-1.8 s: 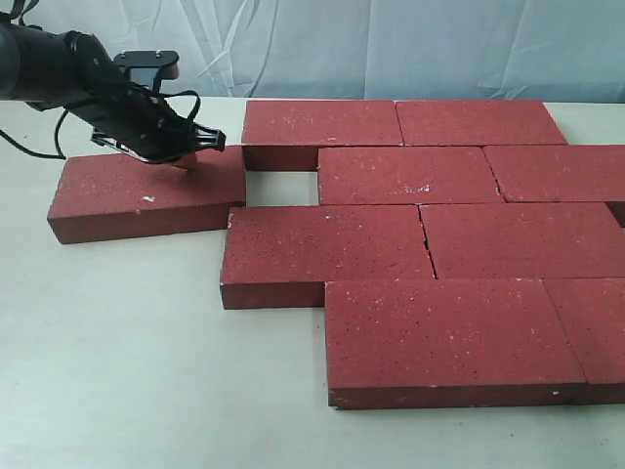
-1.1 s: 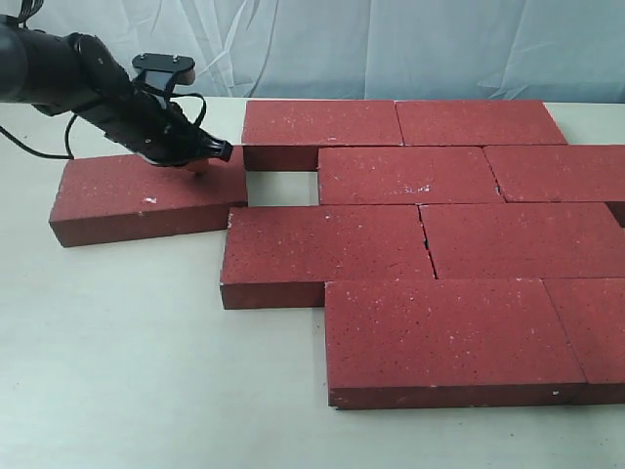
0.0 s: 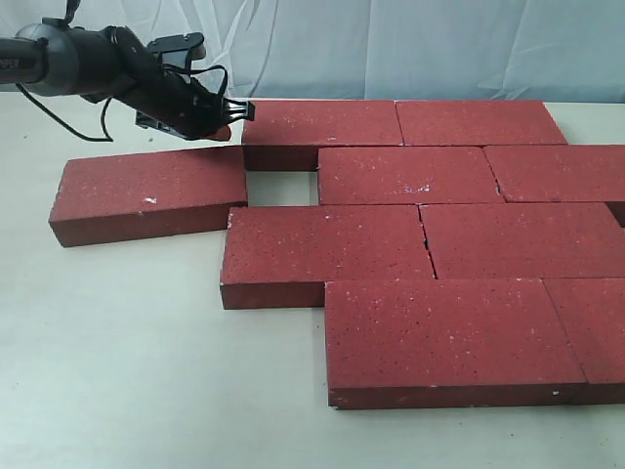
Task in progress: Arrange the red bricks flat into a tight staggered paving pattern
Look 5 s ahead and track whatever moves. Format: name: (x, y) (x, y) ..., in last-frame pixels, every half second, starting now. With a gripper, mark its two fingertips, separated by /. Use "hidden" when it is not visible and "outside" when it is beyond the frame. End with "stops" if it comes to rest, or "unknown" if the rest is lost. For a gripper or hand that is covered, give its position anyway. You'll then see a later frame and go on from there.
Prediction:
red brick with white chip mark: (149, 195) (147, 196) (151, 191) (151, 191) (151, 191) (151, 191) (166, 190) (202, 189) (216, 188) (228, 188) (228, 188)
robot's left gripper: (230, 137)/(230, 137) (232, 145)/(232, 145) (236, 140)/(236, 140) (134, 122)/(134, 122) (57, 164)/(57, 164) (31, 195)/(32, 195) (72, 202)/(72, 202) (110, 201)/(110, 201) (136, 197)/(136, 197) (140, 197)/(140, 197) (119, 204)/(120, 204)

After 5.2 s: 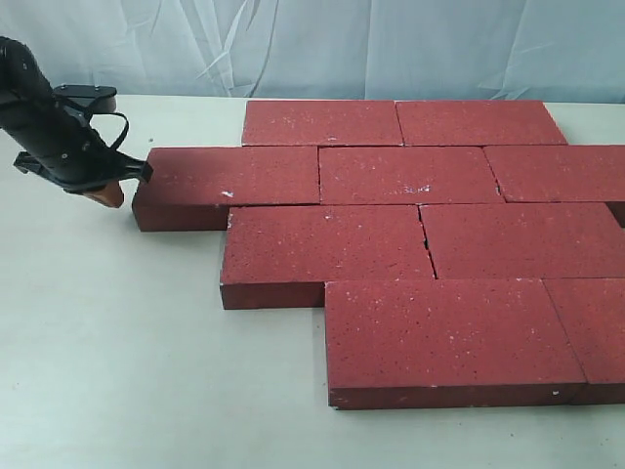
robot's left gripper: (119, 202)/(119, 202) (105, 180)/(105, 180) (90, 179)/(90, 179) (45, 151)/(45, 151) outside outside outside outside outside outside outside

